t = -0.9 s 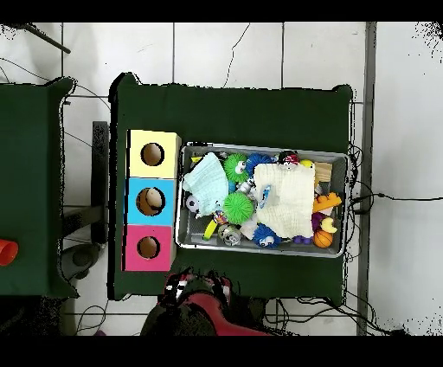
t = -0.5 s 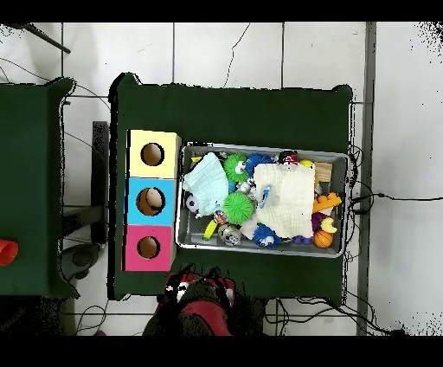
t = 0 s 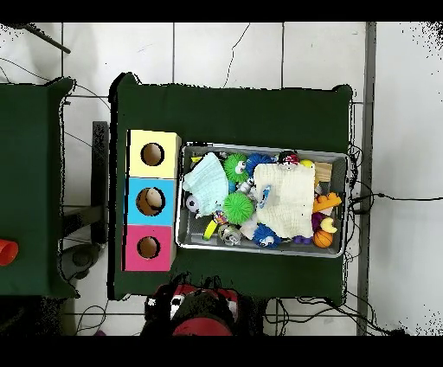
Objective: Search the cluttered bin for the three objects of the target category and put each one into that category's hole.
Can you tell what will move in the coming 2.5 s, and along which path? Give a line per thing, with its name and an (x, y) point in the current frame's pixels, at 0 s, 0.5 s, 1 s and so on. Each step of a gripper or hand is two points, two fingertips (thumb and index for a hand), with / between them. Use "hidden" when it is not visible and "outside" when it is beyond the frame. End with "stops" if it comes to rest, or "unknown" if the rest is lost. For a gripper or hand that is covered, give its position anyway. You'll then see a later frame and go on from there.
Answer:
five-fingered robot hand: (166, 298)/(179, 277) (156, 315)/(163, 294) (150, 320)/(152, 297) (156, 291)/(164, 259) (159, 282)/(167, 249) (154, 296)/(163, 267)
gripper: (196, 273)/(217, 275) (191, 291)/(216, 293) (187, 294)/(213, 296) (190, 263)/(216, 264) (191, 249)/(216, 251) (188, 261)/(213, 262)

